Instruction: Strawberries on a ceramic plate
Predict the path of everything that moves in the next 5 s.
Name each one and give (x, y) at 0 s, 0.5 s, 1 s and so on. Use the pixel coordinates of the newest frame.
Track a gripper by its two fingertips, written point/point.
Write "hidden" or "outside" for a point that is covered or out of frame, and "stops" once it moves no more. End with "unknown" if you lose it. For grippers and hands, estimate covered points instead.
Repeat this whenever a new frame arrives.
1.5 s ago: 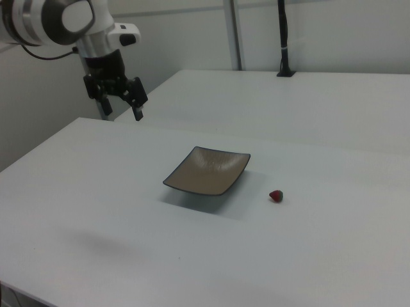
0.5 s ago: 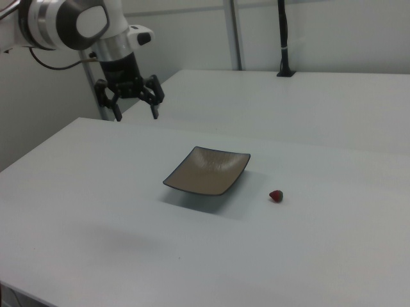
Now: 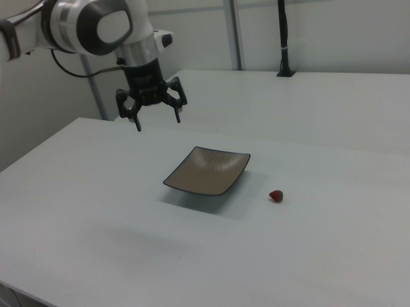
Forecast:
gripper: (179, 122)/(143, 130) (200, 137)/(165, 143) (222, 146)/(189, 152) (250, 155)/(219, 163) (279, 167)/(249, 177) (289, 179)/(260, 189) (289, 188)/(264, 197) (289, 188)/(267, 196) (288, 191)/(272, 199) (285, 193)/(275, 198) (286, 191)/(276, 196)

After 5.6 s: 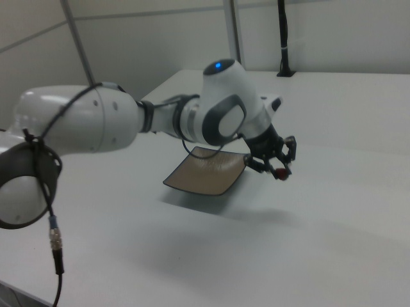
red strawberry: (281, 174) (253, 157) (225, 141) (203, 129) (207, 143) (211, 158) (212, 165) (212, 169) (213, 172) (218, 174) (219, 174)
gripper: (289, 172)/(278, 176) (257, 148)/(245, 150) (224, 132)/(212, 131) (209, 135)/(198, 131) (215, 149)/(205, 145) (220, 163)/(210, 159) (214, 171)/(205, 167) (215, 173)/(201, 168) (218, 163)/(193, 154) (207, 140)/(177, 135) (184, 130)/(149, 124)

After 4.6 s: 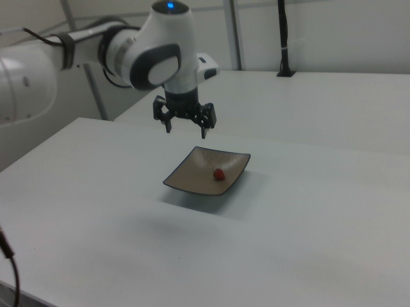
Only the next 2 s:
gripper: (203, 137)/(171, 132) (175, 127)/(141, 119) (152, 124)/(124, 117) (149, 130)/(122, 124) (150, 130)/(122, 124)

